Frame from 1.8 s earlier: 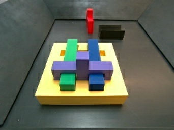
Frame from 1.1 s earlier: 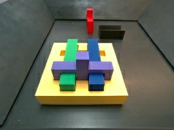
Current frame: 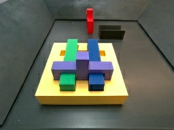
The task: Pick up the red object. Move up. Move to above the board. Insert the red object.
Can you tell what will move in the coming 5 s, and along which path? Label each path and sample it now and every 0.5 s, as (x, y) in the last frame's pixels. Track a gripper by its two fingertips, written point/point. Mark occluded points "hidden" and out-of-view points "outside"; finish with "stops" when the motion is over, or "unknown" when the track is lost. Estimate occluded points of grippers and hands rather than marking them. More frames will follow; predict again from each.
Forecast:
red three-pronged block: (90, 21) (90, 21) (90, 21) (90, 21) (90, 21) (90, 21) (90, 21) (90, 21) (90, 21) (91, 21) (91, 10)
robot gripper: outside outside outside (90, 8)/(91, 12) (91, 13)/(92, 17) (91, 15)/(92, 19) (90, 15)/(91, 18) (90, 15)/(91, 17) (90, 15)/(91, 17) (90, 14)/(91, 17) outside

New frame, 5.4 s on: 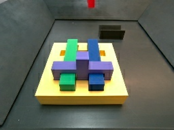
red three-pronged block: (91, 1) hidden hidden (108, 0) (114, 0) (105, 6) (96, 13) (86, 19) (83, 28) (82, 32) (82, 35)
robot gripper: outside outside outside outside outside outside outside (79, 14)/(94, 14) (75, 24)/(89, 23) (75, 28)/(89, 28) (76, 31)/(89, 31)

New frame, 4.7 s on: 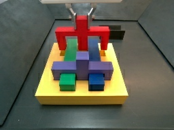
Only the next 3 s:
red three-pronged block: (82, 33) (82, 36) (83, 38) (82, 40) (82, 40) (82, 42) (82, 45)
robot gripper: (75, 30)/(89, 29) (76, 32)/(89, 32) (76, 34)/(89, 34) (76, 36)/(89, 36) (76, 37)/(88, 37) (76, 39)/(88, 39) (76, 42)/(88, 42)

